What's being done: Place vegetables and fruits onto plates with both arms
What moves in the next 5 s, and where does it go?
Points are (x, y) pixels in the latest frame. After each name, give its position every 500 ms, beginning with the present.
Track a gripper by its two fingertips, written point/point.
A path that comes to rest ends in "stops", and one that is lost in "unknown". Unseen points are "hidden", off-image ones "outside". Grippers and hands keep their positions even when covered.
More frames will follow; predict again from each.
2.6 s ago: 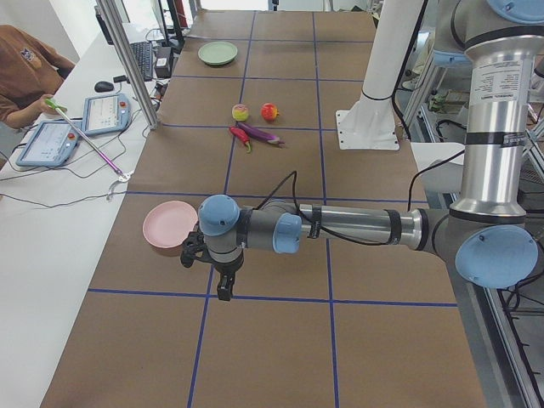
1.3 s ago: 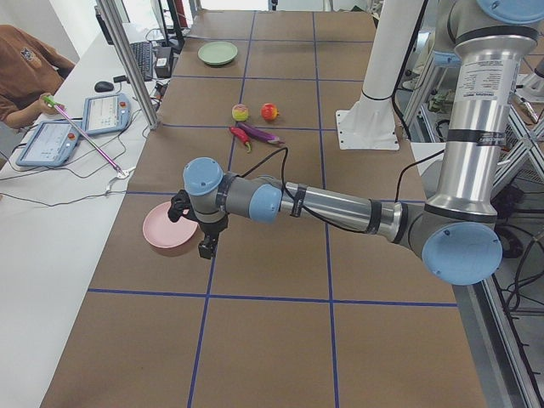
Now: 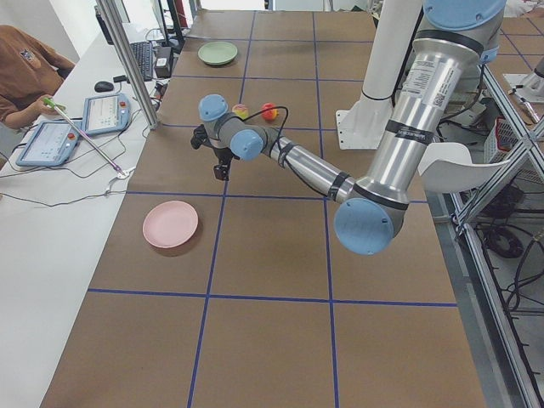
purple eggplant: hidden (260, 134) (260, 134) (260, 134) (260, 134) (260, 133) (260, 131) (254, 129) (245, 126) (216, 148) (184, 174)
robot's left gripper: (232, 170)/(240, 151) (254, 140)/(258, 123) (258, 136)/(261, 120) (258, 140)/(262, 125) (263, 140)/(266, 127) (265, 141)/(268, 129) (266, 138)/(267, 132) (271, 137)/(272, 130) (252, 132)/(252, 125) (218, 152)/(217, 145) (191, 182)/(191, 175)
robot's right gripper: (267, 13)/(267, 9) (267, 13)/(267, 10) (266, 13)/(266, 10) (258, 19)/(259, 16) (253, 26)/(255, 22) (251, 28)/(254, 24) (250, 28)/(253, 25) (248, 27)/(251, 24) (241, 35)/(244, 31) (231, 58)/(236, 52) (228, 82)/(234, 74)

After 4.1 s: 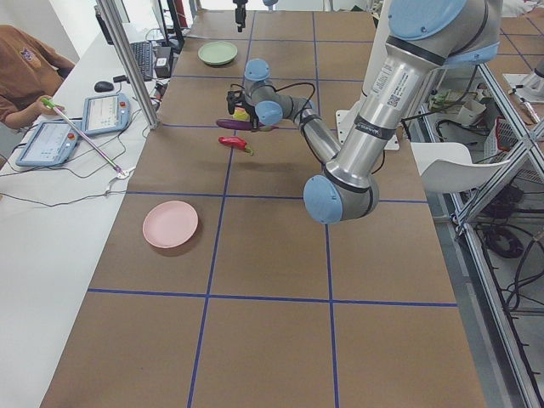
purple eggplant: (243, 126) (211, 152) (178, 178) (166, 191) (161, 199) (155, 207) (155, 212) (157, 216) (158, 222) stops
robot's left gripper: (246, 134)/(246, 127) (212, 158)/(211, 151) (187, 186)/(187, 179) (172, 198)/(173, 192) (166, 207)/(167, 200) (163, 212)/(165, 206) (164, 218)/(166, 212) (163, 219)/(166, 213) (160, 221)/(167, 207) stops
robot's right gripper: (239, 38)/(242, 34) (230, 62)/(235, 55) (228, 85)/(234, 77) (227, 99)/(234, 90) (232, 109)/(238, 99) (235, 112)/(240, 102) stops

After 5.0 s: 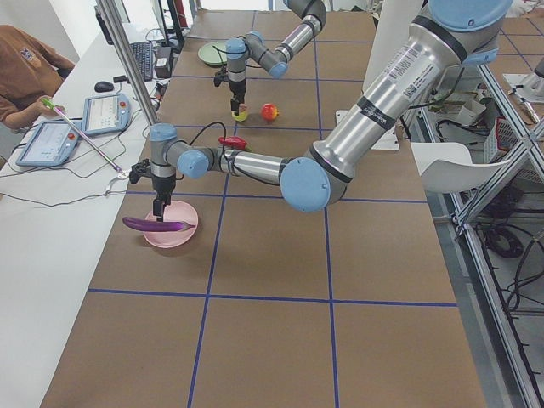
red chili pepper: (235, 143) hidden hidden hidden (235, 143) (235, 143) (235, 143) (235, 143) (230, 139) (213, 138) (186, 146)
yellow-pink peach: (240, 112) (236, 108) (233, 105) (224, 84) (213, 59) (211, 55) (210, 53) (210, 50) (212, 46) (214, 45) (217, 47)
robot's left gripper: (160, 221)/(168, 206) (160, 219)/(167, 204) (160, 208)/(167, 192) (185, 168)/(188, 150) (217, 141)/(219, 125) (226, 141)/(229, 126) (228, 146)/(232, 132) (231, 147)/(234, 134) (231, 144)/(232, 138) (212, 140)/(212, 135) (180, 149)/(181, 143)
robot's right gripper: (237, 116)/(242, 105) (237, 116)/(241, 106) (232, 110)/(237, 101) (220, 93)/(226, 85) (211, 73)/(217, 66) (209, 61)/(214, 54) (208, 55)/(212, 47) (208, 52)/(212, 44) (209, 49)/(213, 41) (213, 47)/(215, 38) (216, 50)/(217, 41)

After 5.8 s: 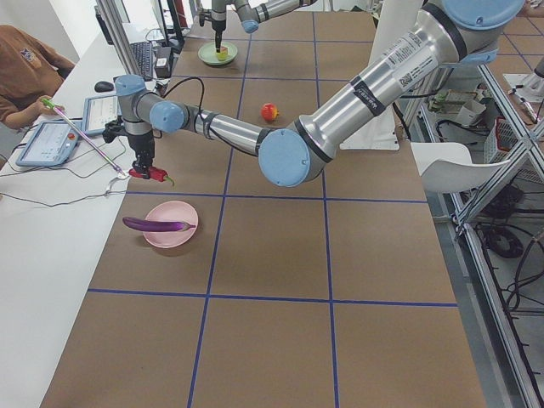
red chili pepper: (150, 174) (146, 196) (161, 201) (167, 204) (170, 208) stops
robot's left gripper: (147, 179)/(150, 173) (141, 201)/(144, 195) (159, 205)/(162, 200) (161, 213)/(164, 208) (150, 211)/(161, 198) (149, 197)/(162, 184) (153, 190)/(164, 176) (153, 188)/(165, 175) (154, 187)/(165, 173) (156, 186)/(167, 172) (165, 186)/(176, 171)
robot's right gripper: (219, 54)/(220, 44) (220, 46)/(223, 38) (225, 50)/(229, 43) (229, 60)/(235, 54) (238, 73)/(244, 66) (251, 92)/(255, 83) (258, 106)/(261, 97) (262, 112)/(265, 102) (264, 115)/(268, 105) stops

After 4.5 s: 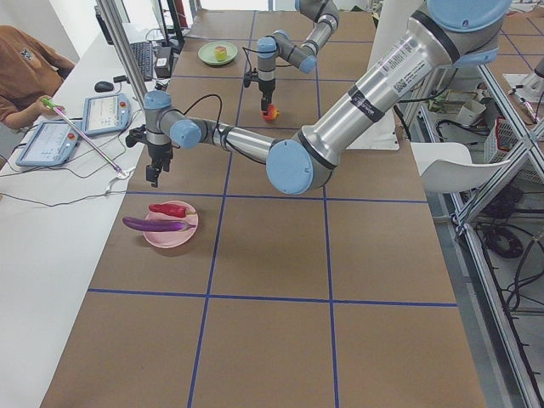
red pomegranate: (269, 111) (269, 110) (254, 89) (239, 65) (228, 52) (218, 38) (212, 32) (213, 37) (214, 41) stops
robot's left gripper: (155, 186)/(166, 172) (163, 186)/(174, 171) (183, 196)/(194, 179) (193, 209)/(204, 190) (188, 239)/(205, 218) (198, 263)/(215, 240) (210, 275)/(225, 251) stops
robot's right gripper: (265, 117)/(269, 106) (266, 115)/(268, 107) (255, 96)/(259, 89) (236, 69)/(239, 62) (222, 47)/(223, 40) (213, 32)/(214, 25) (211, 36)/(211, 29) (211, 41)/(211, 33) (214, 47)/(213, 38) (213, 39)/(212, 29) (224, 17)/(224, 8)

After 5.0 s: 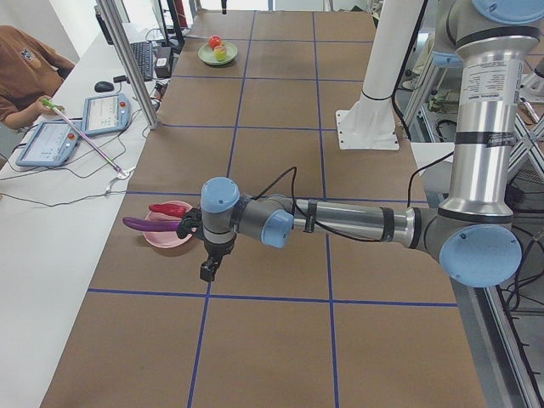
robot's left gripper: (211, 278)/(226, 254) (214, 284)/(232, 260) (218, 293)/(238, 268) (224, 297)/(243, 270) (225, 295)/(242, 267) (225, 294)/(241, 266) (224, 292)/(241, 264) (225, 292)/(242, 264) (231, 299)/(247, 271) stops
robot's right gripper: (225, 16)/(225, 7) outside outside (271, 6)/outside (273, 7)/(271, 1) (271, 8)/(271, 2) stops

